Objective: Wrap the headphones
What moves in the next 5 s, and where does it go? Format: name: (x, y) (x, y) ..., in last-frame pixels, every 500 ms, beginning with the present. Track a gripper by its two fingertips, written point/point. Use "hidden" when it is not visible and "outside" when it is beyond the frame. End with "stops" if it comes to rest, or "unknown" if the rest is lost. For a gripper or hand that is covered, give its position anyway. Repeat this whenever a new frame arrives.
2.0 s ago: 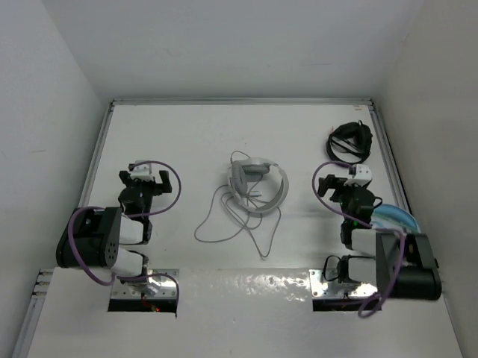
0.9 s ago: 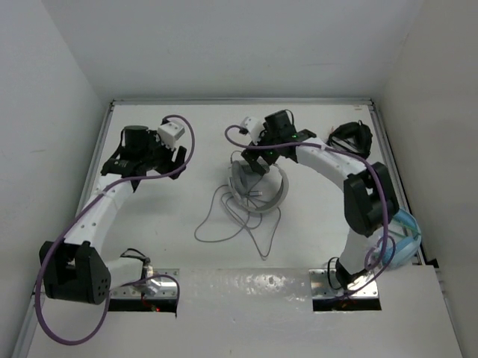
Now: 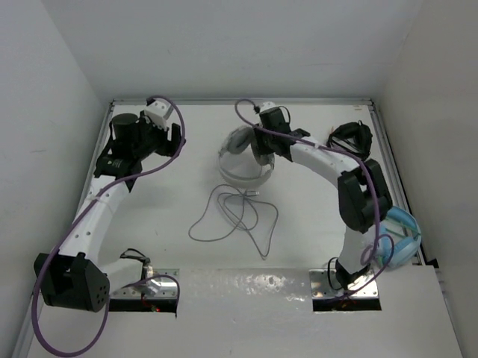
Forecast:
white headphones: (246, 155) (235, 116) (231, 119) (220, 126) (218, 122) (213, 116) (218, 112) (219, 106) (213, 103) (231, 123) (262, 144)
grey headphone cable: (238, 215) (245, 202) (245, 202) (244, 202) (244, 201) (245, 198) (247, 198) (248, 198) (250, 199) (250, 204) (250, 206)
robot's left gripper: (168, 131)/(185, 139) (189, 131)/(204, 135) (191, 123)/(206, 127) (189, 130)/(205, 133) (192, 135)/(196, 136) (182, 118)/(186, 118) (190, 117)/(194, 117) (190, 111)/(194, 111) (180, 104)/(184, 105) (204, 107)/(208, 109) (244, 123)/(246, 126)
robot's right gripper: (261, 146)/(269, 144) (255, 115)/(264, 117) (251, 118)/(259, 121) (241, 123)/(250, 125) (237, 123)/(246, 125) (253, 108)/(272, 98) (252, 143)/(266, 137) (244, 151)/(249, 150) (252, 151)/(252, 151) (299, 129)/(299, 129) (299, 88)/(300, 88)

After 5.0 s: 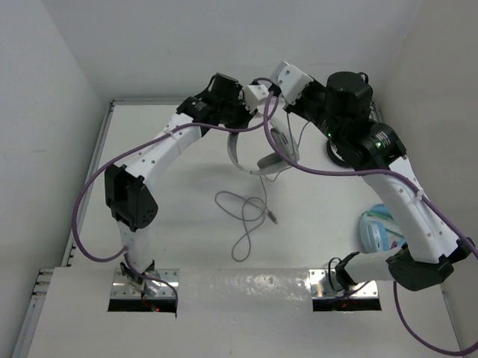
white headphones: (265, 145) (277, 151) (283, 146) (280, 136) (270, 107) (262, 94) (238, 69) (208, 60) (211, 83) (236, 127) (243, 125)
grey headphone cable: (250, 207) (250, 207) (250, 207) (250, 207) (252, 204) (250, 203) (248, 200) (241, 206) (241, 205) (248, 185) (262, 180)
robot's left gripper: (246, 124)/(248, 127) (258, 133)/(260, 136) (264, 129)/(266, 132) (260, 117)/(262, 119) (247, 92)/(250, 93) (237, 83)/(239, 84) (207, 67)/(211, 67) (167, 55)/(171, 55) (180, 78)/(184, 79) (223, 114)/(225, 117) (216, 88)/(218, 91)
robot's right gripper: (298, 86)/(299, 86) (293, 74)/(294, 73) (274, 85)/(275, 84) (266, 117)/(278, 109) (263, 129)/(280, 122) (267, 153)/(283, 149) (274, 169)/(274, 169) (252, 183)/(252, 183) (243, 172)/(244, 172) (284, 95)/(285, 95) (290, 96)/(291, 96)

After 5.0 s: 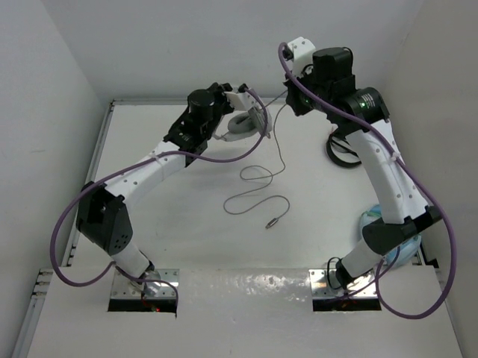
white headphones: (243, 123) (257, 151) (259, 155) (263, 110) (255, 90) (233, 68) (202, 53) (208, 89) (229, 146) (241, 164) (249, 160)
grey headphone cable: (264, 181) (260, 181) (253, 185) (251, 163) (244, 158) (235, 163) (226, 180) (235, 175) (254, 167) (260, 171) (256, 170)
robot's left gripper: (216, 84)/(218, 87) (240, 112)/(242, 115) (242, 121)/(244, 124) (232, 82)/(235, 84) (226, 69)/(230, 71) (188, 52)/(191, 53) (160, 42)/(164, 43) (178, 84)/(181, 86) (206, 112)/(208, 115) (230, 132)/(231, 135) (236, 126)/(237, 129)
robot's right gripper: (289, 99)/(290, 99) (293, 94)/(294, 94) (268, 111)/(285, 103) (254, 158)/(268, 154) (242, 153)/(255, 151) (236, 156)/(236, 156) (223, 184)/(224, 183) (237, 153)/(237, 153) (283, 128)/(283, 128) (275, 117)/(275, 116) (267, 106)/(272, 103)

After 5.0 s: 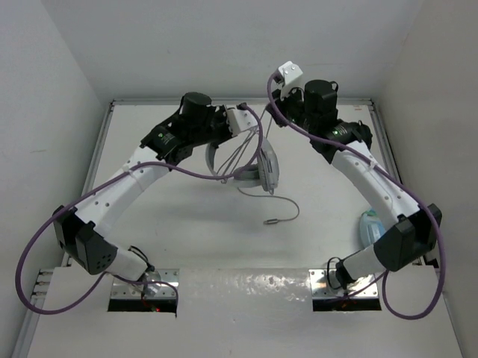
white headphones: (248, 162) (264, 132) (265, 109) (257, 94) (234, 67) (202, 75) (209, 89) (231, 120) (242, 125) (250, 124) (241, 128)
grey headphone cable: (255, 170) (257, 159) (256, 144) (253, 135) (242, 127) (225, 150) (236, 155) (261, 165) (267, 165) (269, 161) (262, 164)
robot's left gripper: (235, 126)/(237, 130) (245, 94)/(248, 97) (238, 80)/(241, 82) (227, 69)/(230, 71) (202, 56)/(205, 57) (165, 74)/(168, 74) (175, 79)/(179, 80) (204, 101)/(207, 104) (218, 106)/(222, 111) (221, 107)/(226, 115) (208, 108)/(213, 114)
robot's right gripper: (268, 106)/(270, 104) (246, 138)/(260, 132) (242, 133)/(257, 132) (244, 133)/(251, 133) (242, 143)/(243, 143) (221, 182)/(221, 181) (233, 170)/(234, 169) (284, 140)/(285, 139) (294, 131)/(295, 129) (295, 105)/(295, 103) (293, 142)/(294, 141)

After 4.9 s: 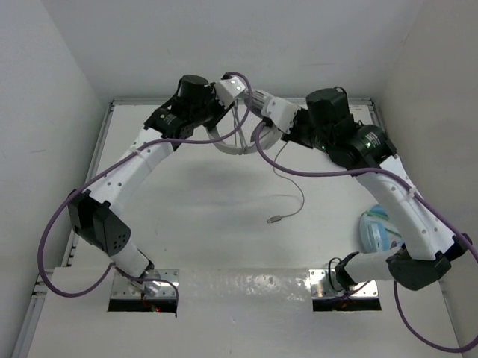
white headphones: (245, 122) (226, 154) (236, 154) (241, 156) (245, 159) (249, 162) (253, 155) (258, 146) (252, 111) (249, 103) (246, 99)
grey headphone cable: (265, 160) (249, 178) (256, 176) (255, 174) (252, 172) (250, 169) (252, 162) (253, 152) (249, 130) (246, 124) (243, 121)
robot's left gripper: (214, 106)/(220, 113) (209, 131)/(212, 134) (210, 134)/(213, 138) (219, 153)/(220, 158) (229, 161)/(230, 165) (230, 139)/(232, 141) (233, 130)/(235, 133) (236, 121)/(238, 123) (225, 90)/(228, 91) (210, 78)/(213, 79) (218, 78)/(221, 80)
robot's right gripper: (298, 125)/(298, 124) (257, 169)/(258, 168) (286, 153)/(287, 151) (288, 99)/(291, 96) (287, 107)/(298, 98) (297, 173)/(310, 167) (281, 183)/(293, 177) (279, 181)/(283, 180) (284, 187)/(285, 187) (285, 184)/(286, 184) (272, 184)/(279, 182)

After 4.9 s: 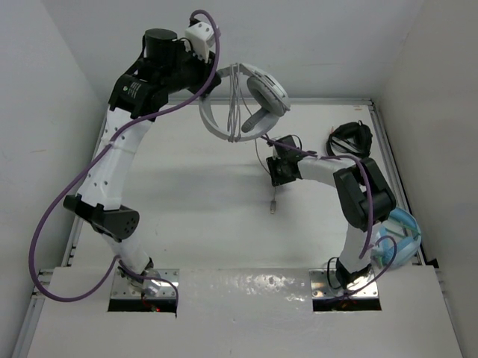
white headphones: (247, 101) (238, 86) (219, 76) (215, 90) (222, 138) (239, 158) (251, 165) (257, 153) (260, 137) (252, 134) (247, 135)
grey headphone cable: (243, 122) (239, 115) (224, 111) (218, 116) (221, 142) (239, 153) (248, 159) (249, 150) (248, 138) (241, 135) (237, 137)
robot's left gripper: (218, 78)/(221, 80) (209, 71)/(213, 72) (186, 66)/(189, 66) (181, 71)/(184, 72) (204, 116)/(206, 119) (225, 128)/(227, 131) (237, 143)/(239, 146) (244, 134)/(246, 136) (239, 111)/(241, 113) (227, 106)/(230, 108) (221, 113)/(223, 115)
robot's right gripper: (273, 184)/(280, 182) (273, 188)/(273, 188) (258, 208)/(258, 207) (255, 194)/(255, 194) (271, 142)/(271, 141) (287, 114)/(288, 113) (285, 107)/(286, 107) (272, 112)/(272, 112) (260, 149)/(266, 146) (284, 170)/(303, 166) (301, 122)/(329, 108)

